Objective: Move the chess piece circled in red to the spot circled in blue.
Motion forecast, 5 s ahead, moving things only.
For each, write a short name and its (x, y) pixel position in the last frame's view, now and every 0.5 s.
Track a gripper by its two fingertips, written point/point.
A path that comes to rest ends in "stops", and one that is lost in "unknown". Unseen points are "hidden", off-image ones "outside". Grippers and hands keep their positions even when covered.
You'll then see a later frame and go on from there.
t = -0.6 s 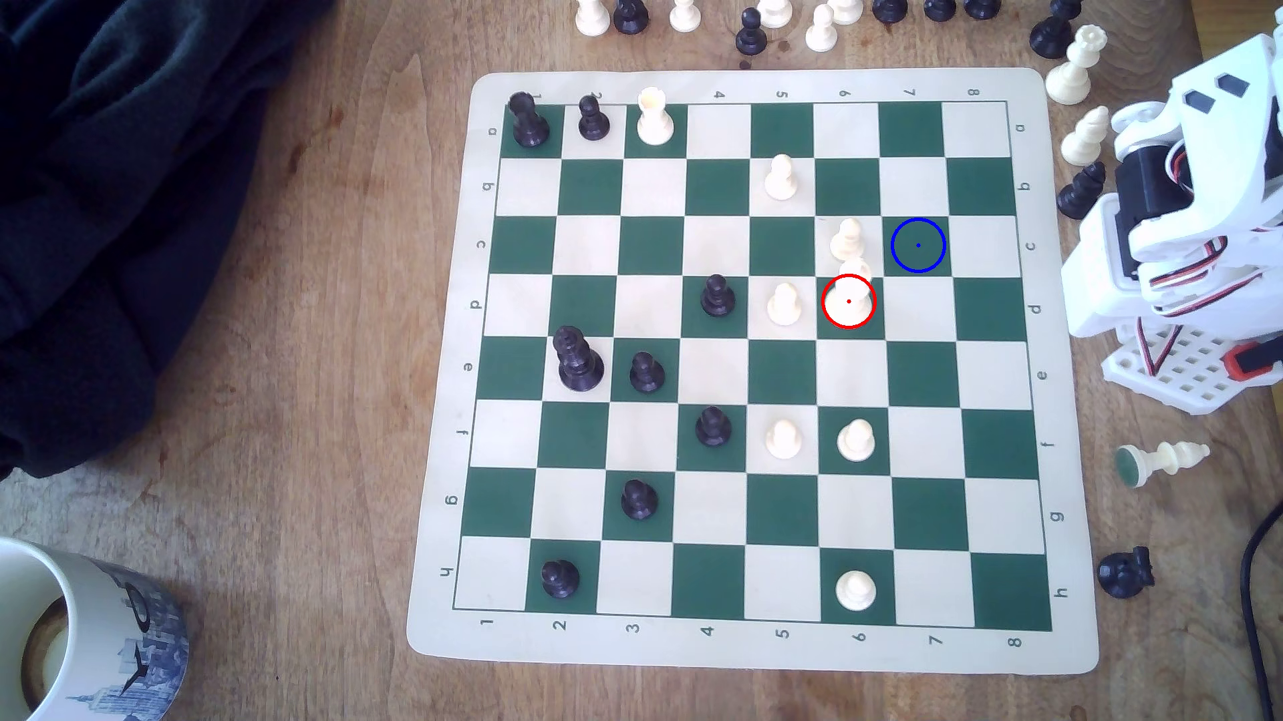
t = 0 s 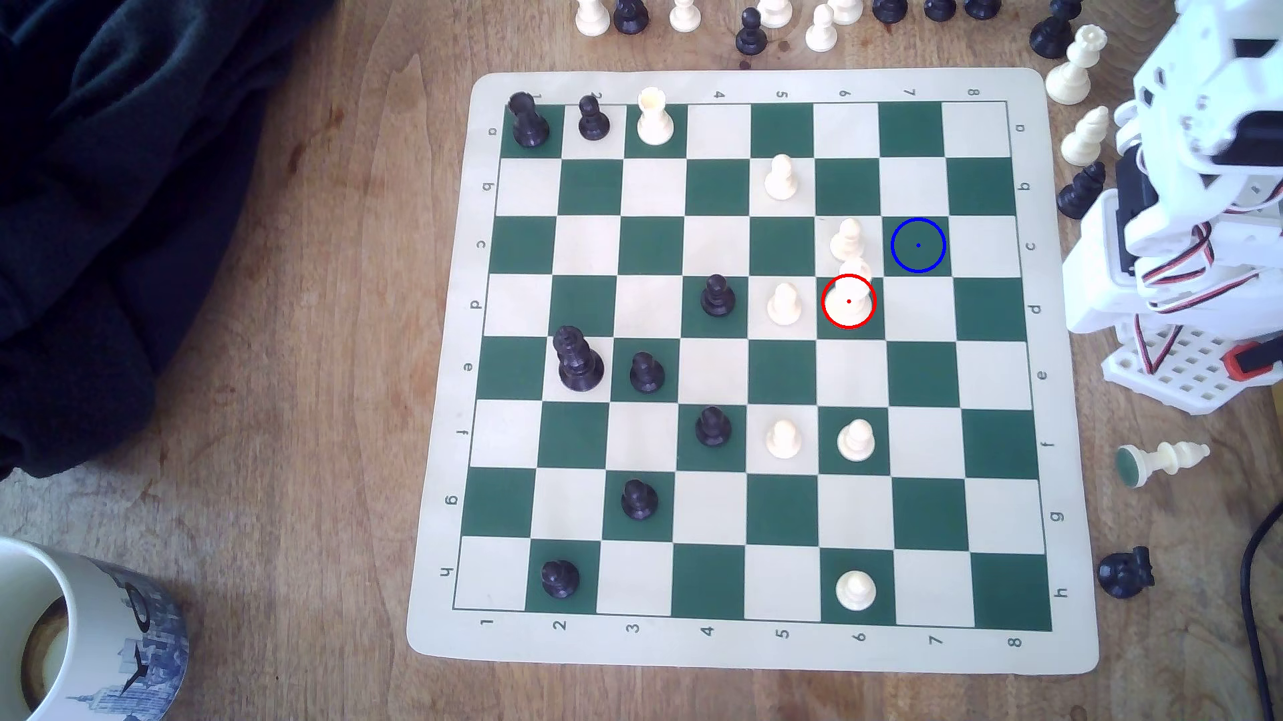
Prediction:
white chess king: (850, 294) (850, 294) (850, 294) (850, 294) (850, 294) (850, 294) (850, 294) (850, 295) (850, 298) (904, 294) (922, 240)
gripper: outside outside (792, 144)/(792, 144) (848, 211)/(857, 181) (878, 270)/(885, 223) (868, 289)/(875, 242) (851, 298)/(857, 254) (837, 298)/(842, 264) (838, 302)/(841, 285) (891, 292)/(893, 275) (916, 235)/(922, 219)

